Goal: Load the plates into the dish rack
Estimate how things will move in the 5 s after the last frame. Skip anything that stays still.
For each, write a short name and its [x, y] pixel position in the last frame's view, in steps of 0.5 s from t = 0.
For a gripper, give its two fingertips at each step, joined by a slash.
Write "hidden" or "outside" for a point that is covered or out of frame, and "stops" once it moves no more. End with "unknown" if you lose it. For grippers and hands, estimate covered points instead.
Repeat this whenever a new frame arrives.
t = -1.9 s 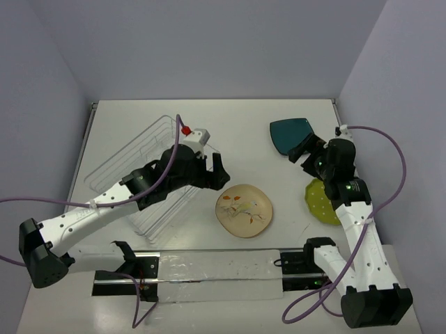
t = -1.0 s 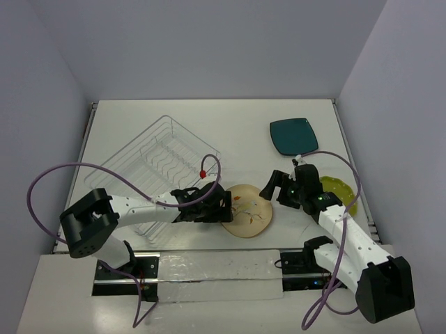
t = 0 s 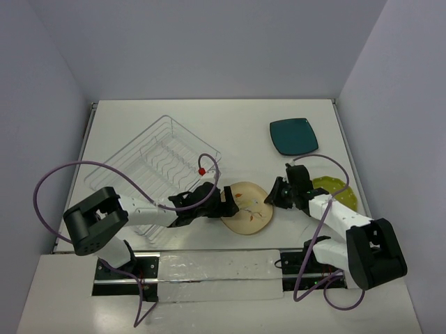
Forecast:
beige round plate with bird pattern: [245, 208] [248, 205] [247, 199] [252, 197] [251, 200] [252, 204] [259, 164] [203, 124] [157, 131] [147, 140] [149, 145]
robot's left gripper: [221, 209]/[239, 209] [224, 203]/[240, 204] [231, 195]/[245, 196] [235, 192]/[245, 193] [251, 186]/[257, 188] [243, 192]/[245, 192] [251, 152]/[254, 154] [202, 97]/[205, 100] [147, 109]/[149, 111] [147, 123]/[149, 125] [150, 128]/[152, 130]
robot's right gripper: [265, 201]/[269, 203] [267, 201]/[271, 203] [263, 202]/[267, 203] [268, 202]/[271, 203] [268, 209]/[268, 209] [263, 193]/[274, 196] [291, 164]/[312, 171] [294, 168]/[316, 177] [291, 169]/[314, 177] stops

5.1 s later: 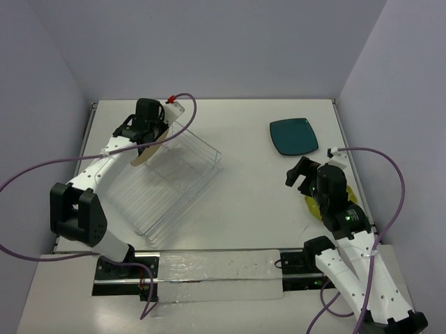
beige round plate with bird pattern: [150, 146] [153, 148] [154, 148] [159, 150] stops
dark teal square plate: [293, 136] [293, 136] [293, 136] [293, 136] [293, 136] [293, 136] [293, 136] [292, 136] [284, 138] [280, 148] [282, 151]
robot's left gripper: [150, 129]/[152, 131] [148, 123]/[161, 134] [141, 111]/[161, 127] [139, 113]/[159, 128] [171, 73]/[197, 76] [213, 122]/[235, 127] [228, 139]/[249, 145] [231, 142]/[252, 148] [236, 144]/[257, 148] [252, 151]/[271, 150] [251, 165]/[270, 160]
robot's right gripper: [289, 172]/[312, 180] [289, 172]/[312, 181] [286, 171]/[309, 180] [287, 170]/[309, 180] [307, 143]/[324, 159] [317, 131]/[332, 145] [308, 136]/[321, 149] [308, 142]/[313, 148] [303, 151]/[304, 152] [295, 162]/[296, 163] [296, 162]/[297, 163]

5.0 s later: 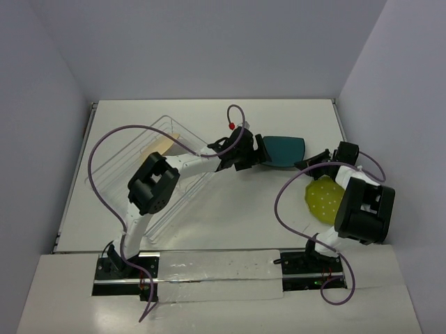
dark teal square plate: [282, 152] [279, 162] [280, 165] [281, 168] [279, 162] [257, 144] [210, 133] [192, 148] [184, 131] [181, 129] [179, 139]
robot's left gripper: [251, 166]/[270, 160] [257, 170]/[274, 160] [261, 172]/[269, 166] [264, 169]/[264, 169] [266, 159]/[266, 159] [246, 137]/[246, 137] [203, 116]/[203, 117] [187, 137]/[187, 138] [178, 124]/[178, 124] [174, 121]/[175, 122] [176, 131]/[176, 132]
robot's right gripper: [296, 163]/[296, 164] [291, 178]/[291, 179] [289, 182]/[289, 183] [288, 189]/[288, 190] [288, 172]/[297, 185] [284, 161]/[293, 168] [283, 162]/[293, 167] [283, 163]/[294, 169] stops

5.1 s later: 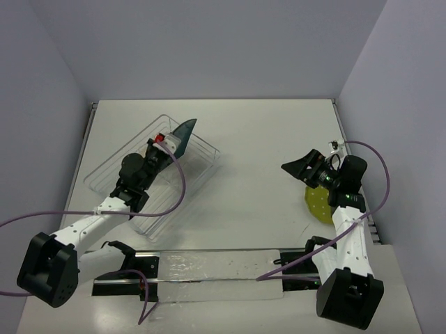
dark teal square plate: [178, 141] [174, 149] [172, 155] [172, 158] [173, 157] [177, 153] [179, 152] [176, 158] [178, 160] stops
robot's left gripper: [172, 133]/[173, 134] [165, 140]/[165, 140] [163, 154]/[163, 155] [163, 159]/[163, 159] [164, 158]/[164, 158] [168, 150]/[169, 150] [172, 150]/[172, 150] [152, 146]/[169, 152] [139, 130]/[167, 139] [175, 87]/[198, 105] [197, 122]/[215, 138]

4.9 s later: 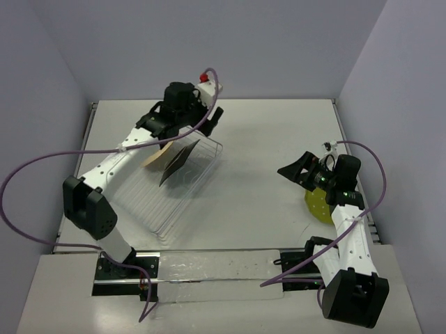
dark teal square plate: [179, 161] [179, 161] [179, 161] [176, 162] [170, 162] [172, 169] [173, 168] [174, 168] [177, 166] [182, 161] [182, 161]
robot's left gripper: [198, 107]/[217, 123] [185, 130]/[202, 145] [186, 141]/[193, 149] [186, 143]/[186, 143] [179, 140]/[179, 140] [180, 146]/[180, 146] [173, 139]/[188, 150] [175, 142]/[192, 157] [185, 143]/[203, 159] [195, 120]/[218, 134] [219, 117]/[239, 130]
robot's right gripper: [279, 170]/[291, 177] [278, 171]/[291, 178] [279, 171]/[291, 179] [278, 171]/[291, 179] [278, 172]/[291, 179] [277, 172]/[290, 179] [277, 172]/[290, 179] [277, 172]/[291, 179] [279, 171]/[293, 178] [332, 167]/[346, 187] [356, 193]/[363, 216]

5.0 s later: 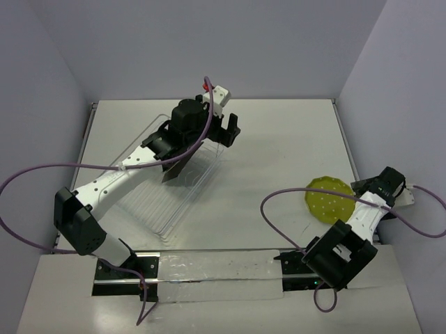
green polka-dot plate: [331, 200] [330, 199] [326, 179] [307, 182] [298, 182] [291, 184] [289, 183] [290, 182] [273, 164] [241, 127] [215, 129]
robot's left gripper: [219, 117]/[239, 130] [220, 118]/[241, 130] [228, 123]/[248, 133] [255, 150]/[274, 156] [258, 172]/[277, 170] [263, 191]/[279, 186] [272, 189]/[280, 186] [274, 186]/[278, 185] [262, 158]/[267, 159] [237, 114]/[241, 118] [211, 121]/[215, 126]
robot's right gripper: [356, 193]/[363, 216] [345, 209]/[349, 222] [332, 199]/[333, 201] [314, 202]/[315, 204] [304, 202]/[304, 204] [295, 204]/[295, 205] [291, 205]/[292, 206] [291, 206]/[291, 208] [292, 166]/[302, 178] [308, 164]/[322, 182] [316, 174]/[331, 194]

